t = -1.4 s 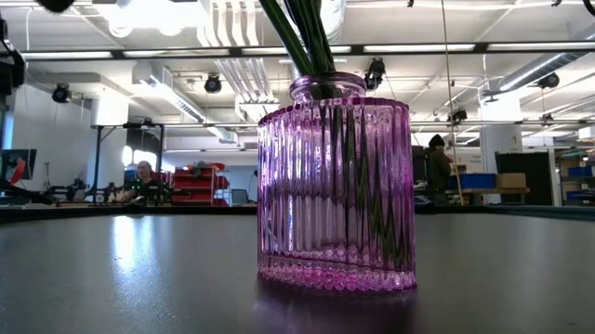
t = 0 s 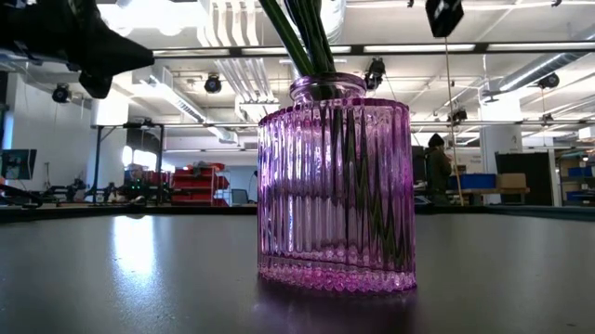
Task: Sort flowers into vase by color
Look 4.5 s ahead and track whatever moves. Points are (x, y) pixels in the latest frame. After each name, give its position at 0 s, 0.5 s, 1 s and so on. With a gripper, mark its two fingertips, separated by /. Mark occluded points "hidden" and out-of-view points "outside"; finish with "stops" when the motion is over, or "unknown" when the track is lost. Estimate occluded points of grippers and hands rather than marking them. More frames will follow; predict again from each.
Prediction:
left gripper: (152, 54)/(152, 61) (151, 49)/(152, 57) (150, 44)/(151, 52) (152, 82)/(152, 88) (147, 85)/(147, 92) stops
right gripper: outside outside (451, 45)/(448, 53) (453, 65)/(452, 71) (453, 75)/(452, 83) (453, 75)/(452, 83) (467, 55)/(465, 61) (482, 23)/(481, 31) (480, 26)/(478, 34) (479, 27)/(477, 36)

